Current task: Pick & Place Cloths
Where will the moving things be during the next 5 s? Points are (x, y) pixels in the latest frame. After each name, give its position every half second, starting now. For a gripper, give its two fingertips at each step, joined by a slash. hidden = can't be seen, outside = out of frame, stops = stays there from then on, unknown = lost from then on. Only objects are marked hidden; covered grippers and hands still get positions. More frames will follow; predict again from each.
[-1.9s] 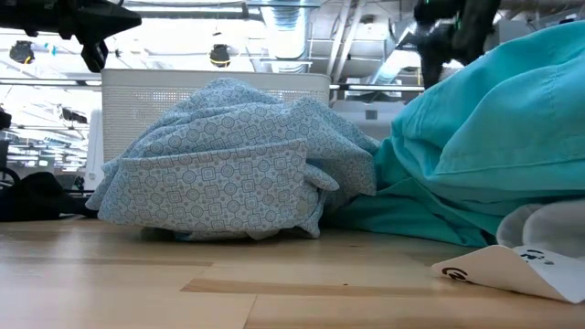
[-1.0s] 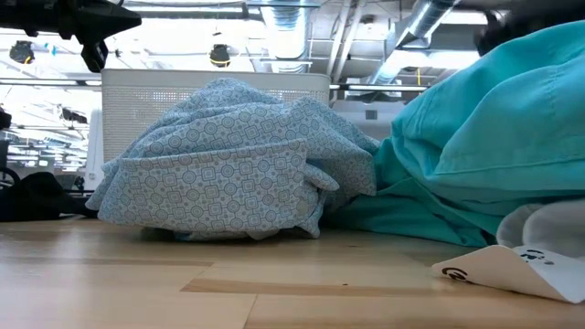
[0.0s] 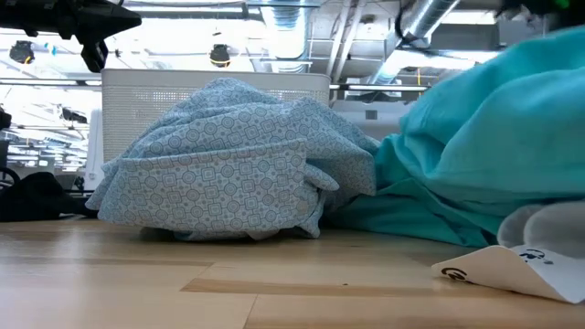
teal drawstring shorts: (492, 148) (479, 118) (466, 87) (453, 57) (495, 84) (486, 127) (489, 157) stops
robot's left gripper: (141, 21)/(141, 21) (141, 21)/(141, 21) (141, 21)/(141, 21) (141, 21)/(141, 21) (141, 21)/(141, 21) (147, 29)/(147, 29) stops
robot's right gripper: (573, 211)/(574, 211) (435, 13)/(435, 13) outside outside (467, 35)/(467, 35) (440, 105)/(440, 105) (424, 183)/(424, 183) (419, 188)/(430, 190) (455, 107)/(477, 112) (503, 98)/(532, 102) (526, 126)/(563, 124)

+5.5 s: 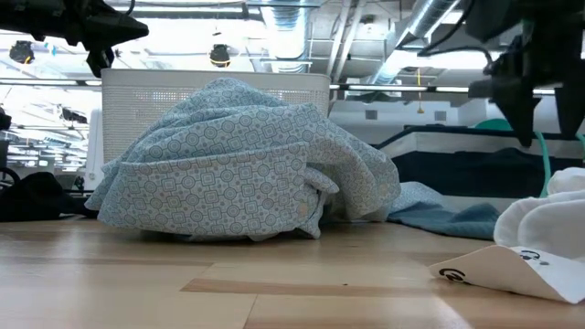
teal drawstring shorts: (489, 161) (489, 161) (489, 161) (489, 161) (489, 161) (490, 161) (491, 161) (489, 157) (484, 154) (480, 160) (477, 163)
robot's right gripper: (521, 153)/(560, 146) (523, 158)/(524, 158) (462, 88)/(462, 88) (469, 138)/(472, 138) (454, 156)/(478, 150) (490, 125)/(520, 119) (560, 160)/outside (558, 155)/(560, 155) (441, 98)/(441, 98) (453, 131)/(453, 131) (447, 198)/(454, 197)

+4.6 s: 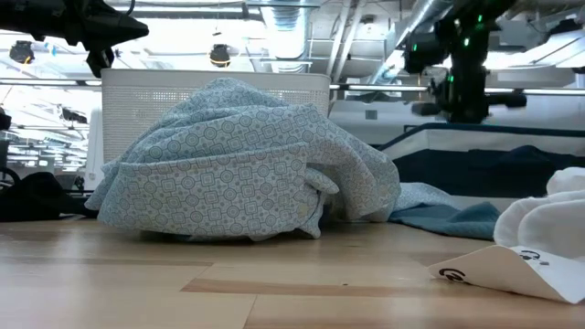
light blue patterned shirt: (243, 168) (243, 168) (243, 168) (243, 168) (243, 168) (243, 168) (244, 172) (246, 183) (249, 171) (258, 117) (266, 66)
robot's left gripper: (148, 32)/(148, 31) (148, 32)/(148, 31) (149, 23)/(149, 22) (192, 5)/outside (232, 17)/(228, 4) (252, 14)/outside (285, 98)/(282, 70) (277, 183)/(281, 183) (268, 201)/(269, 201) outside outside
robot's right gripper: (458, 153)/(459, 153) (436, 194)/(449, 194) (401, 100)/(424, 110) (426, 65)/(450, 78) (429, 68)/(452, 79) (430, 65)/(451, 76) (433, 65)/(451, 76) (433, 65)/(451, 76) (433, 65)/(451, 76) (429, 63)/(447, 75) (406, 48)/(423, 63)

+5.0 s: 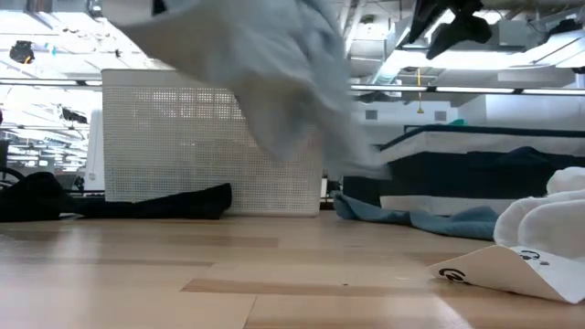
light blue patterned shirt: (267, 66) (259, 70) (251, 75) (248, 89) (250, 118) (251, 143) stops
robot's left gripper: outside outside outside (259, 31)/(259, 31) (251, 93)/(251, 93) (243, 59)/(248, 55) outside (194, 70)/(181, 48) (151, 155)/(142, 149) (133, 186)/(134, 192) (90, 216)/(88, 222)
robot's right gripper: (408, 49)/(425, 64) (394, 57)/(412, 71) (388, 70)/(406, 82) stops

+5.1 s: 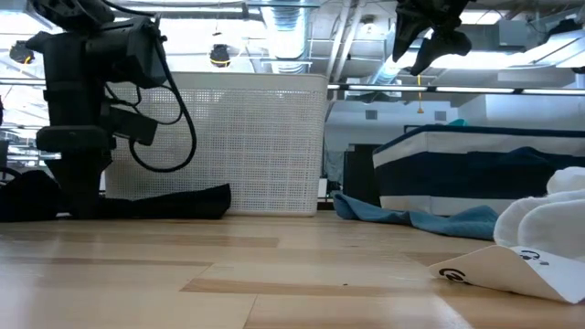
black socks: (101, 203) (108, 190) (93, 97) (38, 31) hidden hidden hidden hidden hidden hidden hidden
blue socks: (425, 218) (425, 218) (425, 218) (425, 218) (425, 218) (425, 218) (425, 218) (425, 218) (425, 218) (423, 217) (400, 193)
white socks with cardboard tag: (539, 238) (539, 238) (539, 238) (539, 238) (539, 238) (539, 238) (539, 238) (539, 238) (539, 238) (537, 236) (516, 231)
robot's left gripper: (83, 219)/(82, 224) (119, 186)/(119, 186) (181, 13)/(181, 13) outside outside outside outside outside outside outside outside
robot's right gripper: (392, 68)/(409, 80) (392, 68)/(409, 80) (391, 67)/(408, 80) (391, 67)/(408, 79) (391, 67)/(408, 79) (398, 65)/(416, 80) (420, 82)/(437, 96) (440, 143)/(456, 147) (444, 218)/(461, 210) (460, 250)/(466, 243) (390, 194)/(390, 194)

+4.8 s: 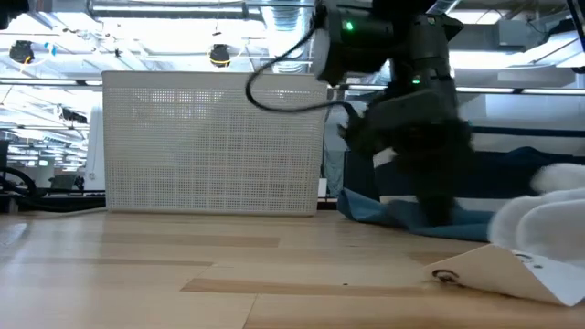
blue socks: (422, 217) (375, 150) (329, 107) (307, 96) (303, 93) (297, 90) (234, 48) hidden hidden hidden hidden
white socks with cardboard tag: (536, 236) (511, 233) stops
robot's left gripper: outside outside outside (260, 13)/outside (301, 46)/(313, 10) (312, 27)/(312, 24) outside outside outside outside outside
robot's right gripper: (434, 245)/(435, 244) (361, 97)/(361, 97) (338, 39)/(338, 39) (306, 23)/(306, 23) (304, 16)/(304, 16) (304, 16)/(304, 16) outside outside (482, 59)/(478, 71) (538, 133)/(523, 139) (554, 185)/(528, 192)

